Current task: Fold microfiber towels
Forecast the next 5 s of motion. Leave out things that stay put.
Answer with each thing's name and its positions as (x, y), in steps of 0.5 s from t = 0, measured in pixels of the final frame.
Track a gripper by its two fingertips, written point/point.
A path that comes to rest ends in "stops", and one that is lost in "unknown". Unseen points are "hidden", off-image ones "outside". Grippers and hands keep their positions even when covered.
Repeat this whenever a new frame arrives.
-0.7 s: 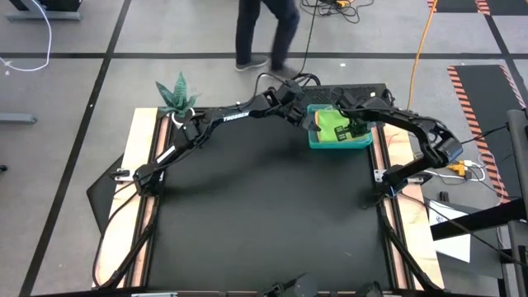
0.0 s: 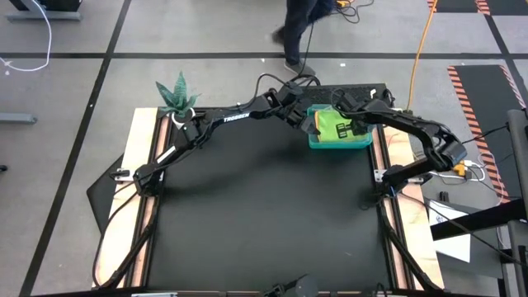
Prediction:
left gripper: (318, 134)/(320, 133) (316, 137)/(319, 135) (311, 132)/(315, 128) (305, 122)/(311, 116) (302, 119)/(308, 113) (300, 122)/(306, 115) (295, 123)/(301, 115) (278, 132)/(280, 122) (250, 150)/(248, 142) (221, 165)/(221, 163) (218, 172)/(218, 170)
right gripper: (339, 134)/(337, 127) (337, 137)/(335, 131) (323, 131)/(323, 124) (305, 119)/(307, 112) (302, 119)/(305, 113) (307, 127)/(310, 121) (311, 129)/(314, 124) (305, 137)/(311, 132) (299, 160)/(305, 155) (309, 174)/(310, 172) (313, 176)/(314, 173)

